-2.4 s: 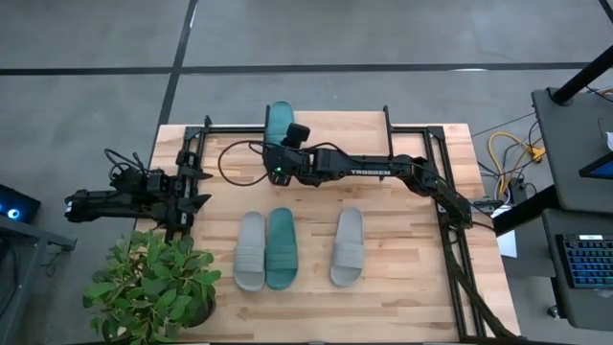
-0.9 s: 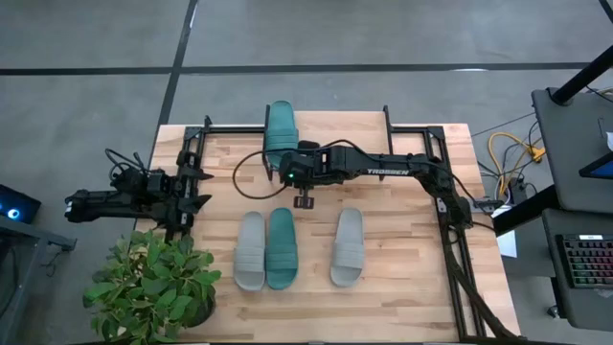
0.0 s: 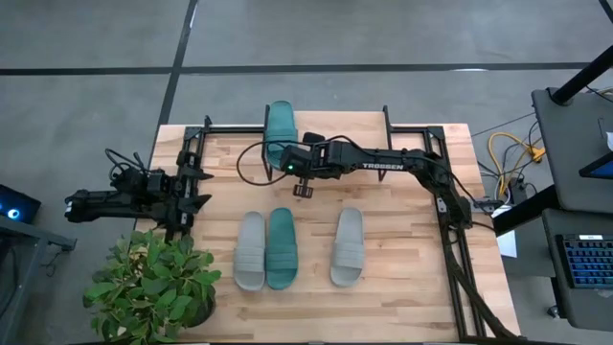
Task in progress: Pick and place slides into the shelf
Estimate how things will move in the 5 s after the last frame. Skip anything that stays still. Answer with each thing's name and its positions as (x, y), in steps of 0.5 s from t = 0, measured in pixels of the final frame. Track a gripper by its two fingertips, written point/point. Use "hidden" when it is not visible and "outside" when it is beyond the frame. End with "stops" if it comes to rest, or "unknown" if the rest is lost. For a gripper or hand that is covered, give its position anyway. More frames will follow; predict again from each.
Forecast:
robot's right gripper: (299, 164)/(299, 164) (301, 168)/(301, 168) (307, 149)/(307, 149) (300, 141)/(300, 141) (300, 143)/(300, 143) (316, 139)/(316, 139) (310, 154)/(310, 154) (308, 210)/(308, 210) (315, 245)/(315, 245) (297, 189)/(297, 189) (346, 180)/(346, 180)

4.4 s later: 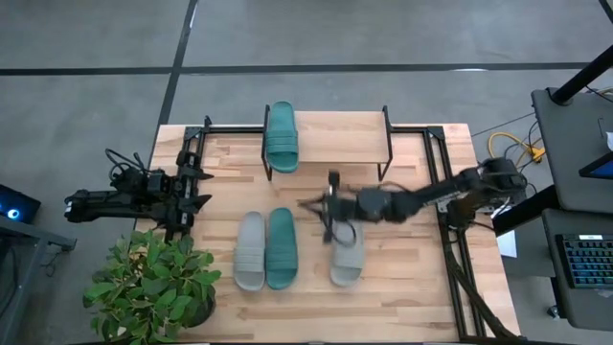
robot's right gripper: (298, 204)/(298, 204) (333, 175)/(333, 175) (368, 198)/(368, 198) (366, 210)/(366, 209) (342, 237)/(342, 225) (317, 263)/(315, 250) (294, 279)/(292, 269) (289, 282)/(287, 274) (288, 272)/(286, 265) (282, 271)/(280, 263) (282, 270)/(280, 262)

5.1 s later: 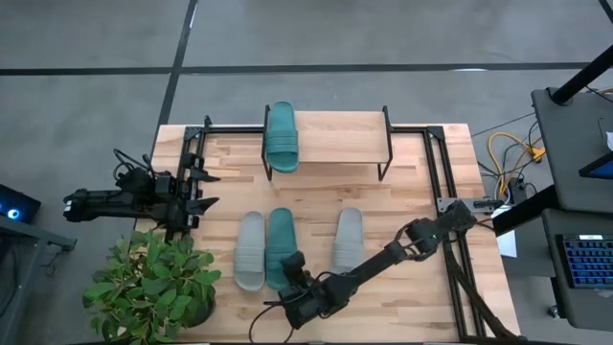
teal slide sandal: (282, 248) (282, 248) (283, 246) (285, 244) (286, 242) (289, 240) (297, 236) (302, 229) (307, 222) (319, 201) (339, 183)
robot's right gripper: (283, 267)/(280, 260) (282, 259)/(281, 252) (281, 253)/(281, 250) (285, 246)/(285, 246) (287, 247)/(287, 246) (289, 244)/(289, 244) (294, 242)/(294, 242) (305, 239)/(305, 239) (308, 229)/(308, 229) (323, 206)/(324, 206) (348, 182)/(348, 182)

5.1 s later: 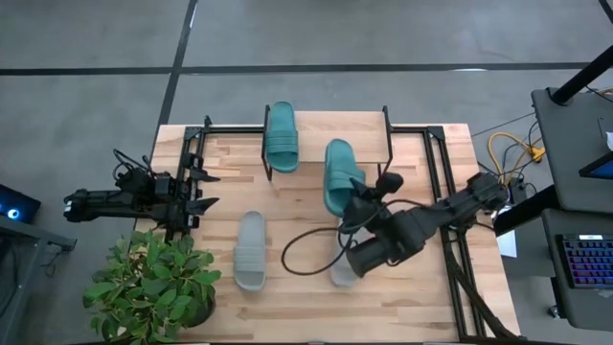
teal slide sandal: (344, 179) (337, 164) (309, 158) (309, 139) (315, 133) (319, 132) stops
robot's right gripper: (350, 179)/(350, 179) (345, 162)/(345, 162) (319, 151)/(319, 151) (313, 136)/(313, 136) (320, 129)/(320, 129) (321, 131)/(321, 131) (324, 136)/(324, 136) (325, 139)/(325, 139) (328, 138)/(328, 138) (324, 144)/(324, 144) (320, 140)/(320, 140)

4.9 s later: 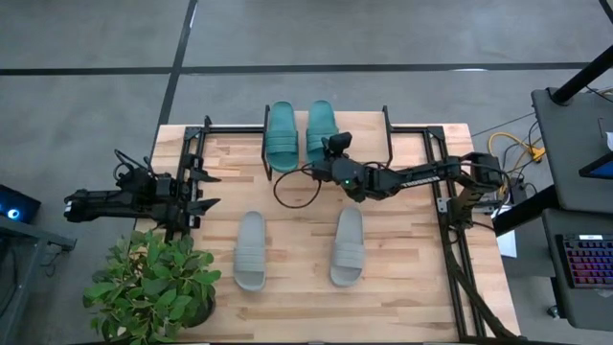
teal slide sandal: (322, 136) (317, 137) (314, 137) (312, 137) (309, 137) stops
robot's right gripper: (321, 140)/(321, 140) (317, 139)/(317, 139) (310, 141)/(310, 141) (310, 140)/(310, 139) (308, 143)/(309, 139) (302, 149)/(303, 141) (304, 154)/(305, 145) (295, 163)/(296, 155) (320, 129)/(322, 126) (331, 137)/(331, 137) (324, 137)/(324, 137)

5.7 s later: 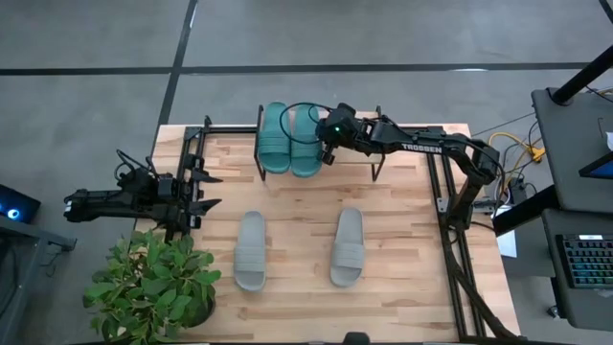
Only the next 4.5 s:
robot's left gripper: (225, 183)/(224, 200) (225, 183)/(224, 200) (225, 183)/(224, 200) (226, 183)/(225, 201) (226, 184)/(226, 201) (226, 182)/(226, 199) (227, 180)/(227, 197) (230, 180)/(230, 197) (234, 182)/(234, 199) (242, 195)/(239, 211)
robot's right gripper: (319, 132)/(319, 132) (319, 124)/(319, 124) (295, 139)/(295, 139) (303, 196)/(303, 196) (337, 242)/(337, 242) (327, 229)/(327, 229) (343, 169)/(343, 169) (386, 170)/(386, 170) (387, 190)/(387, 190) (385, 195)/(385, 195)

